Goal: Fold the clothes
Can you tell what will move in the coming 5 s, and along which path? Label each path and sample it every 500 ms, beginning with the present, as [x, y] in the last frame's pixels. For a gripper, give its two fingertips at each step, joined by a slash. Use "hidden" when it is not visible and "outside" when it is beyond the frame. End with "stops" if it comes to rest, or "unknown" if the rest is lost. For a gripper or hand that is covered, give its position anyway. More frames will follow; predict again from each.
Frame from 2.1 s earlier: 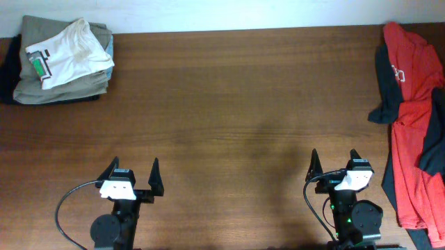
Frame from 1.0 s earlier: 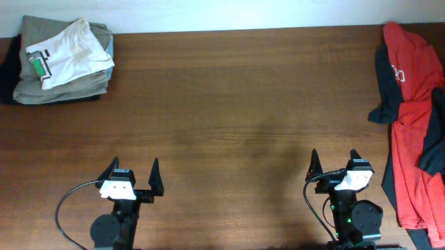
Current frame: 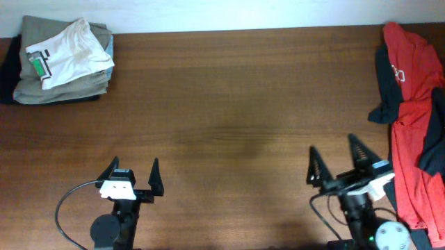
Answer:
red t-shirt with white print: [417, 132] [417, 132] [417, 132] [417, 132] [417, 132] [417, 132] [417, 132] [417, 132] [419, 130] [422, 129] [381, 126]
robot's right gripper: [314, 146]/[350, 134] [356, 60]/[400, 67] [408, 50]/outside [424, 83]/outside [414, 81]/[437, 98] [424, 73]/outside [415, 79]/[428, 87] [419, 83]/[431, 90] [425, 85]/[427, 87] outside [433, 13]/[433, 13]

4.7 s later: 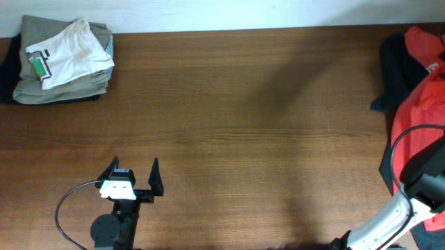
red t-shirt with white print: [423, 128] [352, 125] [282, 122] [226, 119] [226, 119] [226, 119] [226, 119] [227, 119] [230, 119] [233, 119] [226, 122]
robot's left gripper: [118, 160]/[155, 162] [118, 160]/[155, 162] [118, 160]/[155, 162] [118, 160]/[155, 162] [117, 160]/[154, 161] [134, 152]/[171, 166] [143, 116]/[176, 128] [162, 112]/[195, 120] [164, 105]/[180, 109] [171, 112]/[171, 112] [136, 91]/[136, 91]
robot's right gripper: outside [383, 6]/[383, 6] [188, 87]/[194, 86] [231, 59]/[266, 55] [331, 64]/[366, 73] stops

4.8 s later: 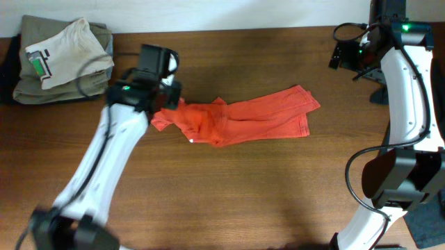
red t-shirt with white print: [235, 119] [213, 127] [191, 134] [177, 139] [177, 139] [177, 139] [188, 134] [212, 122] [212, 125] [199, 136] [196, 138]
robot's left gripper: [163, 91]/[163, 91] [120, 108]/[120, 108] [114, 116]/[114, 116] [101, 121]/[101, 121] [103, 121]/[103, 121] [103, 121]/[103, 121] [103, 121]/[103, 121] [90, 111]/[90, 111] [75, 131]/[75, 131] [113, 111]/[113, 111] [131, 120]/[131, 120]
robot's right gripper: [334, 64]/[368, 75] [334, 64]/[368, 75] [317, 56]/[347, 69] [242, 100]/[266, 102] [240, 101]/[260, 103] [247, 101]/[256, 102] [255, 105]/[255, 105] [319, 62]/[320, 62] [347, 66]/[347, 66] [315, 83]/[316, 83] [292, 94]/[322, 104]

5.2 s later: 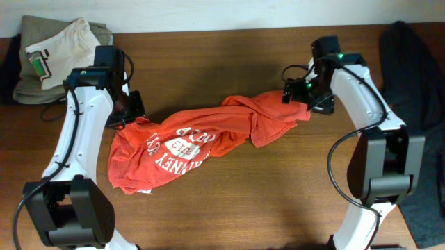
red t-shirt with white print: [196, 138] [196, 138] [196, 138] [197, 137] [216, 137] [221, 142] [220, 144] [220, 144] [220, 144] [215, 142] [209, 140]
robot's left gripper: [131, 120]/[131, 120] [131, 121]/[131, 121] [131, 121]/[131, 121] [124, 115]/[124, 115] [85, 134]/[85, 134] [99, 121]/[99, 121] [126, 119]/[126, 119] stops
robot's right gripper: [282, 102]/[311, 110] [286, 109]/[314, 119] [288, 111]/[306, 117] [307, 103]/[308, 103] [351, 77]/[352, 77] [317, 51]/[337, 59] [296, 107]/[328, 117] [246, 184]/[275, 177] [244, 186]/[269, 182] [264, 176]/[264, 176] [258, 114]/[268, 115]

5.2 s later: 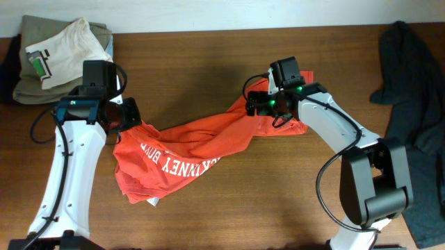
red t-shirt with white print: [209, 140] [209, 140] [209, 140] [209, 140] [209, 140] [209, 140] [208, 140] [206, 141] [213, 152] [224, 154] [232, 143]
robot's left gripper: [126, 121]/[126, 121] [126, 122]/[126, 122] [126, 122]/[126, 122] [126, 122]/[126, 122] [126, 121]/[126, 121] [126, 121]/[126, 121] [126, 121]/[126, 121] [120, 119]/[120, 119] [95, 137]/[95, 137] [98, 137]/[98, 137] [63, 155]/[63, 155]
robot's right gripper: [247, 107]/[275, 109] [257, 124]/[275, 125] [252, 124]/[265, 125] [252, 128]/[261, 129] [258, 130]/[268, 130] [252, 130]/[262, 130] [253, 132]/[253, 132] [283, 115]/[284, 115] [326, 126]/[327, 126] [335, 118]/[335, 118] [393, 120]/[393, 120]

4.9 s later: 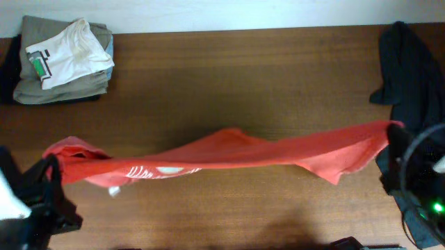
red t-shirt with white print: [233, 154] [228, 97] [222, 39] [256, 109] [248, 124] [261, 76] [269, 40] [239, 99] [235, 117] [238, 141] [236, 145]
robot's left gripper: [64, 166]/[64, 166] [120, 55]/[120, 55] [39, 37]/[39, 37] [140, 95]/[140, 95] [98, 120]/[98, 120] [113, 2]/[113, 2] [98, 9]/[98, 9] [132, 93]/[132, 93] [130, 160]/[130, 160] [137, 201]/[152, 196] [144, 140]/[144, 140]
robot's right gripper: [390, 125]/[390, 125] [313, 39]/[314, 39] outside [350, 67]/[350, 67] [391, 89]/[391, 89] outside [410, 30]/[410, 30] [377, 93]/[377, 93] [359, 159]/[360, 159] [368, 168]/[395, 186] [341, 134]/[361, 145]

